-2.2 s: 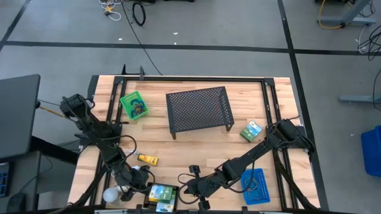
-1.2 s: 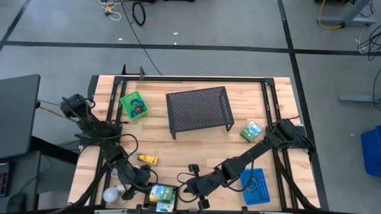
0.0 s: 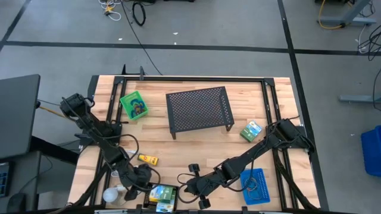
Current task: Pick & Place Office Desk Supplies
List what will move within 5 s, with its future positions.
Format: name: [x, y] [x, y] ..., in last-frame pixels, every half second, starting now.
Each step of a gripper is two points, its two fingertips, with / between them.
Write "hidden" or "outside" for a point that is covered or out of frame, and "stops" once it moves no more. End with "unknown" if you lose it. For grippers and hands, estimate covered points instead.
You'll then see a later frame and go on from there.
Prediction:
robot's left gripper: [147, 192]/[147, 192] [149, 200]/[149, 200] [156, 197]/[156, 197] [157, 196]/[157, 196] [159, 195]/[159, 195] [159, 195]/[159, 195] [161, 197]/[161, 197] [164, 197]/[164, 197] [153, 194]/[153, 194] [149, 188]/[149, 188] [149, 189]/[149, 189]
robot's right gripper: [185, 191]/[185, 191] [184, 190]/[184, 190] [183, 191]/[183, 191] [189, 208]/[189, 208] [182, 207]/[182, 207] [180, 204]/[180, 204] [179, 198]/[179, 198] [178, 191]/[178, 191] stops

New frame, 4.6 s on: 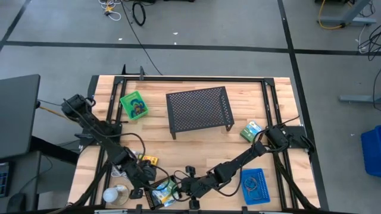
robot's left gripper: [149, 188]/[149, 188] [149, 189]/[149, 189] [151, 187]/[151, 187] [151, 187]/[151, 187] [151, 187]/[151, 187] [151, 188]/[151, 188] [153, 192]/[153, 192] [155, 196]/[155, 196] [157, 189]/[157, 189] [158, 177]/[158, 177] [147, 165]/[147, 166]
robot's right gripper: [179, 190]/[179, 190] [177, 188]/[177, 188] [176, 184]/[176, 184] [177, 185]/[177, 185] [176, 185]/[176, 185] [175, 185]/[175, 185] [174, 182]/[174, 182] [173, 182]/[173, 182] [173, 181]/[173, 181] [175, 182]/[175, 182] [165, 173]/[164, 166]

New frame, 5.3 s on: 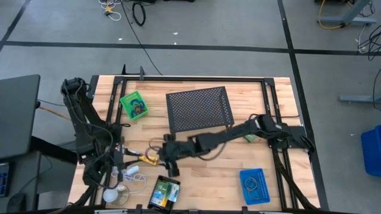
yellow glue tube: [147, 159] [147, 159] [147, 159] [148, 158] [149, 157] [150, 155] [148, 163] [152, 163] [156, 162] [159, 162] [160, 162]
robot's left gripper: [143, 156]/[143, 160] [140, 152]/[140, 161] [146, 154]/[146, 161] [142, 155]/[142, 163] [146, 154]/[145, 161] [149, 155]/[149, 156] [147, 163]/[147, 164] [150, 164]/[150, 165] [154, 163]/[154, 164] [158, 161]/[158, 162] [159, 162]/[159, 163]
robot's right gripper: [158, 166]/[157, 155] [152, 163]/[151, 154] [154, 168]/[152, 157] [166, 176]/[164, 165] [172, 178]/[170, 168] [172, 178]/[171, 167] [167, 183]/[165, 172] [165, 176]/[163, 167] [165, 168]/[164, 160] [164, 167]/[163, 158] [163, 164]/[163, 161]

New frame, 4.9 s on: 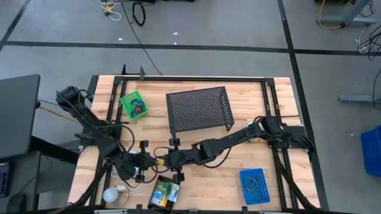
yellow glue tube: [160, 162] [161, 164] [167, 177] [170, 183] stops
robot's left gripper: [159, 162]/[159, 163] [158, 163]/[158, 166] [153, 163]/[152, 171] [153, 160]/[152, 167] [153, 159]/[153, 166] [153, 157]/[154, 165] [154, 155]/[155, 162] stops
robot's right gripper: [163, 165]/[163, 159] [164, 165]/[164, 164] [169, 174]/[168, 173] [175, 181]/[175, 180] [172, 185]/[172, 184] [170, 181]/[169, 181] [172, 181]/[171, 180] [173, 180]/[170, 178] [171, 183]/[167, 181] [175, 184]/[173, 183] [175, 183]/[172, 181]

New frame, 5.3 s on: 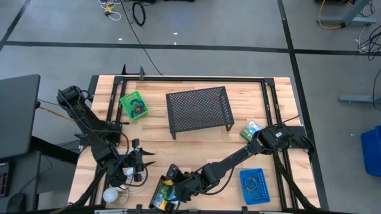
robot's right gripper: [176, 182]/[171, 178] [181, 186]/[175, 182] [181, 178]/[177, 173] [192, 175]/[190, 168] [211, 155]/[211, 148] [172, 185]/[169, 176] [212, 143]/[212, 137] [239, 138]/[242, 134] [250, 137]/[252, 135] [253, 138]/[253, 138] [229, 142]/[229, 142]

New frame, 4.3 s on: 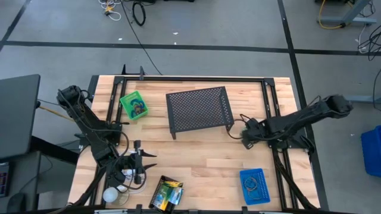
green and light blue box: hidden hidden hidden [232, 147] [219, 149] [220, 150] [218, 151] [211, 152] [205, 153] [203, 155] [202, 157]
robot's right gripper: [253, 137]/[253, 136] [235, 140]/[235, 140] [241, 136]/[241, 136] [237, 144]/[237, 144] [216, 151]/[216, 151] [226, 151]/[227, 149] [233, 148]/[238, 141] [220, 152]/[223, 146] [215, 153]/[218, 149] [213, 151]/[213, 151] [212, 153]/[212, 153]

